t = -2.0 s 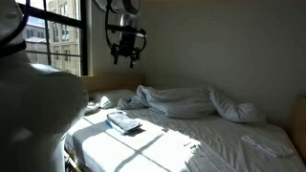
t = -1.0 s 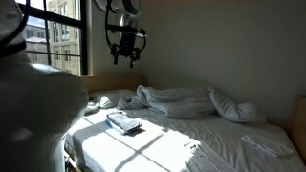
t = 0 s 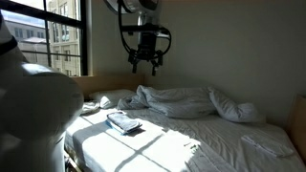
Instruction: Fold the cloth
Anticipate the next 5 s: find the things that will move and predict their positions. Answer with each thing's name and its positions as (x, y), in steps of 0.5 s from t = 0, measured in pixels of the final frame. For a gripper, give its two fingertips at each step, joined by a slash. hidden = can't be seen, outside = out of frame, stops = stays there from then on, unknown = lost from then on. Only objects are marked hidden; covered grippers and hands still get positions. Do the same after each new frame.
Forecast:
gripper: (153, 76)/(136, 74) (177, 97)/(158, 97) (177, 95)/(158, 94) (167, 113)/(151, 114) (175, 136)/(158, 139) (198, 166)/(178, 169) (198, 166)/(179, 169) (195, 162)/(177, 167) (186, 154)/(172, 163) (195, 170)/outside (189, 165)/outside

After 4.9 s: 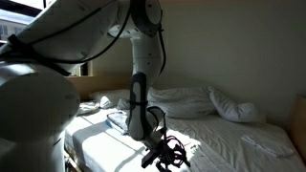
gripper: (189, 166)/outside (194, 161)/outside (200, 166)/outside (204, 170)/outside outside outside outside outside (213, 168)/(212, 170) (208, 153)/(208, 156) (208, 147)/(208, 150)

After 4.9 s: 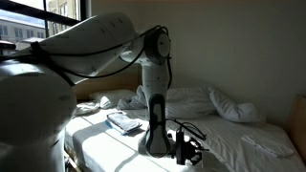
cream cloth: (185, 154) (186, 148) (182, 139) (178, 130) (179, 129) (180, 128) (180, 129) (181, 129) (181, 129) (172, 123) (174, 123)
gripper: (208, 150)/(208, 152) (198, 130)/(198, 132) (174, 111)/(175, 113) (170, 105)/(170, 106) (172, 102)/(172, 103) (173, 102)/(174, 103) (173, 102)/(173, 103) (175, 104)/(176, 105) (172, 104)/(173, 104) (161, 98)/(161, 98) (166, 95)/(166, 95)

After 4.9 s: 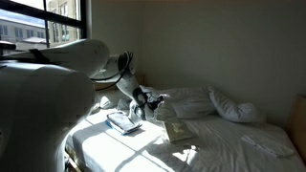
cream cloth: (174, 123) (176, 124) (178, 125) (181, 126) (187, 121) (191, 126) (190, 131) (183, 130) (181, 131) (186, 129) (191, 132)
gripper: (165, 96)/(165, 95) (169, 97)/(169, 97) (176, 107)/(176, 106) (181, 100)/(181, 99) (195, 87)/(195, 86) (200, 101)/(200, 99) (188, 106)/(188, 105) (171, 104)/(171, 103) (173, 115)/(173, 114) (190, 102)/(190, 101) (201, 104)/(201, 103)

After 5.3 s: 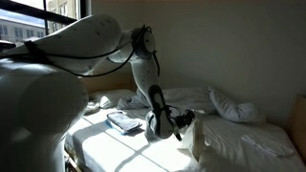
cream cloth: (193, 139) (192, 139) (188, 135) (186, 136) (184, 137) (182, 137) (181, 138) (180, 138) (177, 140) stops
gripper: (198, 113)/(199, 112) (190, 113)/(190, 112) (181, 109)/(181, 107) (177, 112)/(177, 111) (177, 121)/(177, 120) (172, 123)/(172, 121) (170, 123)/(170, 122) (170, 126)/(170, 120) (159, 137)/(163, 127) (142, 133)/(149, 125) (149, 124)/(157, 119)

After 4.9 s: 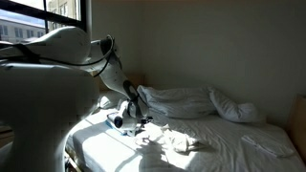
gripper: (145, 126)/(153, 120) (162, 124)/(171, 122) (176, 129)/(184, 130) (176, 135)/(183, 140) (173, 146)/(179, 153) (176, 145)/(181, 154) (182, 135)/(186, 144) (181, 131)/(186, 140) (182, 136)/(186, 145) (188, 143)/(192, 150) (187, 145)/(189, 148)

